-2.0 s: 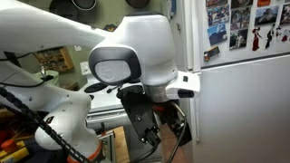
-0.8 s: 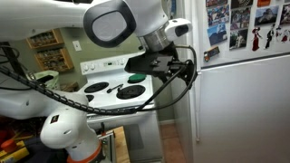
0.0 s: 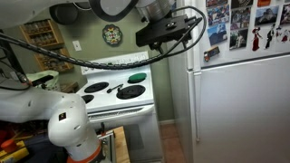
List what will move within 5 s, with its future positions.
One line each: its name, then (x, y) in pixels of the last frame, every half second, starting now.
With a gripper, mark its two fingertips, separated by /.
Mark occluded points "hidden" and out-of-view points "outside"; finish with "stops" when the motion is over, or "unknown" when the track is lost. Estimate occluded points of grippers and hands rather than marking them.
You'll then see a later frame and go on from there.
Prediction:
white freezer door: (242, 30) (242, 30) (242, 30) (242, 30) (242, 30) (242, 30) (242, 30) (242, 30) (244, 30) (249, 31) (255, 32)
gripper: (185, 49)/(163, 55) (184, 48)/(163, 53) (184, 43)/(166, 50) (192, 47)/(173, 52) (194, 46)/(176, 51) (200, 45)/(181, 51) (204, 46)/(188, 51) (200, 50)/(193, 52) (200, 50)/(193, 52) (213, 53)/(204, 54) (237, 51)/(217, 55)

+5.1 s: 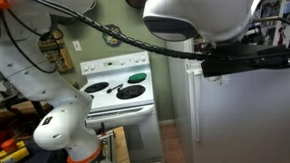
white freezer door: (256, 32) (259, 33) (258, 33) (260, 33) (264, 35) (267, 37) stops
gripper: (240, 48)/(216, 54) (243, 44)/(213, 53) (248, 44)/(217, 53) (256, 44)/(223, 52) (288, 47)/(246, 56) outside/(265, 60) outside/(264, 59) outside/(272, 54) outside/(265, 54) outside/(241, 42) (274, 16)/(224, 28)

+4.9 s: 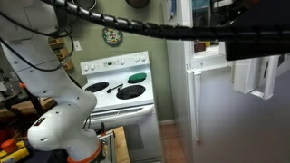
white freezer door: (269, 38) (268, 38) (267, 38) (267, 38) (269, 38) (280, 38) (285, 38) (284, 38) (283, 38) (281, 38) (279, 38)
gripper: (277, 16)/(225, 29) (267, 15)/(220, 27) (273, 6)/(227, 20) (272, 7)/(228, 20) (288, 3)/(240, 18) outside outside outside outside outside outside/(209, 24)

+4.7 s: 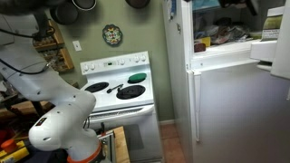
white freezer door: (280, 38) (279, 38) (277, 39) (276, 39) (275, 39) (274, 40) stops
gripper: outside/(255, 13) (228, 14)/(183, 29) (194, 24)/(165, 31) (196, 23)/(166, 30) (196, 23)/(166, 30) (196, 23)/(166, 30) (192, 23)/(165, 29) (194, 28)/(173, 30) (205, 31)/(184, 32) (211, 33)/(190, 34) (222, 33)/(200, 35)

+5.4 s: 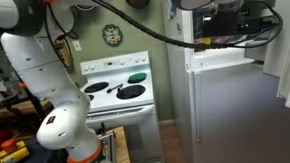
white freezer door: (276, 39) (283, 38) (283, 38) (281, 38) (286, 40) (288, 41) (287, 41) (286, 40) (285, 40) (284, 39) (283, 39)
gripper: (233, 32)/(209, 35) (227, 31)/(204, 33) (219, 30)/(197, 31) (208, 35)/(190, 34) (211, 38)/(195, 38) (210, 39)/(196, 39) (208, 45)/(195, 44) (206, 46)/(194, 47) stops

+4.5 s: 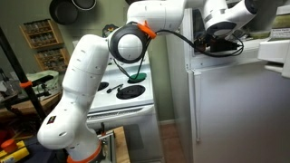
white freezer door: (284, 39) (283, 39) (281, 39) (280, 38) (278, 38) (277, 39) (276, 39) (275, 39) (275, 39) (274, 39) (280, 40)
red food package: (199, 47) (200, 47) (202, 46) (203, 46) (217, 39) (218, 38) (219, 37) (220, 36) (220, 35) (225, 32) (235, 25)
gripper: (206, 47)/(194, 49) (205, 47)/(193, 49) (203, 48)/(193, 49) (204, 46)/(194, 48) (214, 43)/(203, 45) (220, 37)/(207, 40) (225, 36)/(211, 41) (228, 36)/(212, 41) (228, 37)/(212, 41) (233, 30)/(216, 35) (243, 17)/(224, 25)

